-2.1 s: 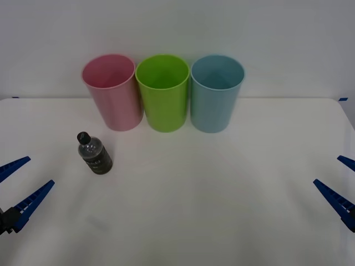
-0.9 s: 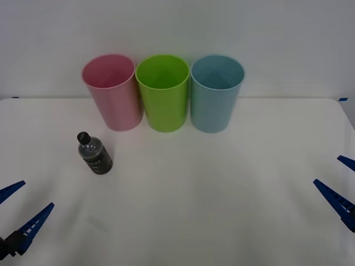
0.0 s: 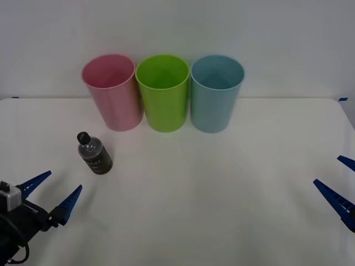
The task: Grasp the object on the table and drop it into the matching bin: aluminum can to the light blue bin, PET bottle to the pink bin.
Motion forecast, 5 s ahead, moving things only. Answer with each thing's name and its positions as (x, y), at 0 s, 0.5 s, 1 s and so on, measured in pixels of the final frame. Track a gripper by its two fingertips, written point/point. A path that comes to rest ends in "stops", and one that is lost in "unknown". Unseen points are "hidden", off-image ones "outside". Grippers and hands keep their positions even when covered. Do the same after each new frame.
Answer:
black-capped plastic bottle: (95, 154) (95, 154) (95, 154) (95, 154) (95, 154) (93, 155) (91, 156) (67, 155) (35, 154) (34, 108) (40, 73)
left gripper: (50, 172)/(81, 186) (66, 162)/(94, 176) (77, 154)/(105, 167) (85, 148)/(114, 159) (89, 143)/(117, 154) (88, 144)/(112, 153) (85, 147)/(105, 152) (60, 145)/(81, 150) (29, 141)/(52, 146) (27, 92)/(49, 98) (34, 58)/(56, 64)

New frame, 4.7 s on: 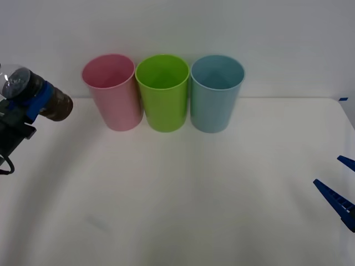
black-capped plastic bottle: (35, 94) (43, 62) (65, 47) (88, 34) (95, 32) (115, 67) (120, 93) (120, 98) stops
left gripper: (27, 77)/(49, 83) (37, 48)/(59, 54) (60, 35)/(80, 40) (82, 24)/(101, 28) (86, 24)/(109, 28) (89, 25)/(118, 29) (78, 37)/(107, 40) (51, 58)/(79, 64) (23, 92)/(52, 103) (6, 135)/(32, 153) (0, 169)/(20, 192)

